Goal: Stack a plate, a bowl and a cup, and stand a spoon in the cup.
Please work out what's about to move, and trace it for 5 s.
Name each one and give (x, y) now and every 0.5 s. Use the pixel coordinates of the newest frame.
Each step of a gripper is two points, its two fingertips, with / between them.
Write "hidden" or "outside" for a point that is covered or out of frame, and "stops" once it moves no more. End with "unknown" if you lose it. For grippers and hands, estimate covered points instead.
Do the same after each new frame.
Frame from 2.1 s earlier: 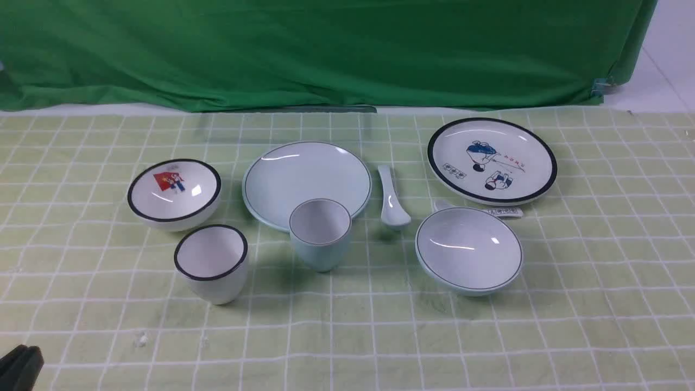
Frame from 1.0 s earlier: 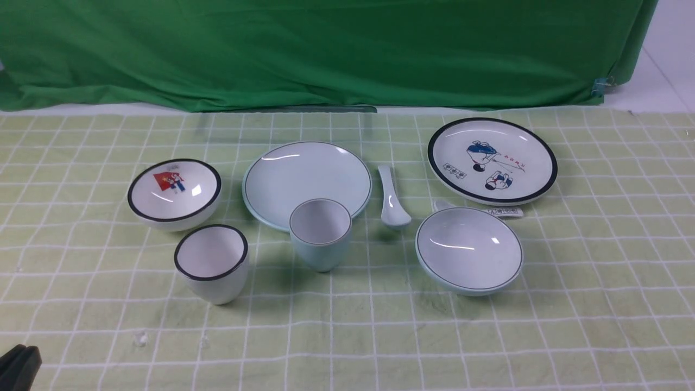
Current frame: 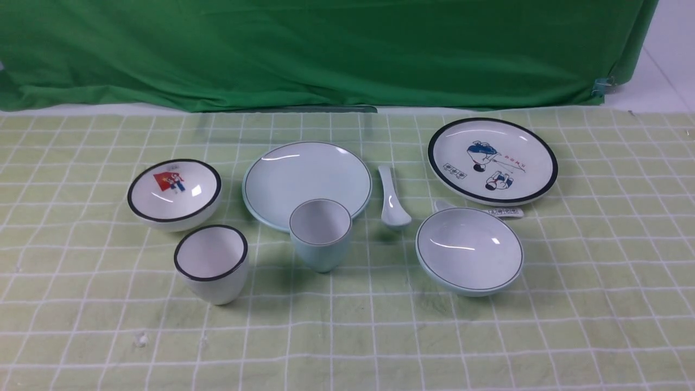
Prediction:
pale blue bowl: (469, 252) (469, 252) (469, 252) (458, 232) (386, 139) (307, 148) (302, 176) stops
pale blue cup: (320, 234) (320, 234) (320, 234) (320, 234) (320, 234) (320, 234) (320, 234) (321, 234) (321, 219) (308, 156) (306, 164)
robot's left gripper: outside (12, 89)/(12, 89) (136, 258)/(136, 258) (140, 255)/(142, 255) (148, 228)/(150, 228) (154, 226)/(156, 225) (243, 211)/(247, 212) (295, 211)/(321, 223) (310, 211)/(311, 212) (286, 143)/(288, 143) (279, 148)/(299, 155)
robot's right gripper: outside outside (512, 242)/(543, 230) (483, 246)/(506, 238) (420, 116)/(424, 115) (343, 141)/(348, 140) (326, 150)/(339, 147) (389, 143)/(409, 135) (395, 135)/(415, 127) (390, 163)/(410, 156) (382, 184)/(411, 175)

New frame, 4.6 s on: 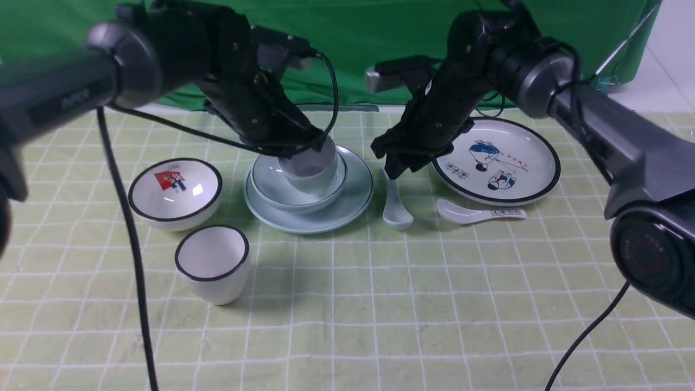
plain pale blue spoon: (395, 199) (408, 199) (405, 192) (339, 157) (286, 131) (285, 137) stops
robot's left gripper: (290, 152)/(291, 153) (271, 129)/(298, 139) outside (29, 246)/(29, 246) (4, 273)/(4, 273) (3, 257)/(4, 257) stops
robot's right gripper: (389, 171)/(409, 164) (383, 189)/(410, 179) (394, 174)/(403, 171) (248, 56)/(259, 51) (260, 107)/(272, 97) outside outside outside (670, 344)/(675, 341) outside outside

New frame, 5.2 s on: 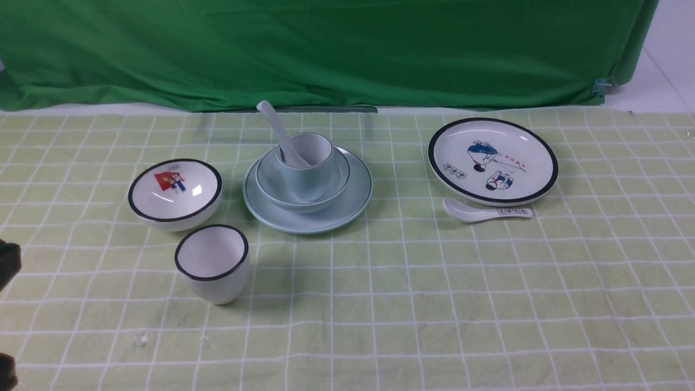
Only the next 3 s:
robot's left gripper: (3, 256)/(3, 256) (6, 257)/(6, 257) (61, 330)/(61, 330) (59, 365)/(59, 365) stops

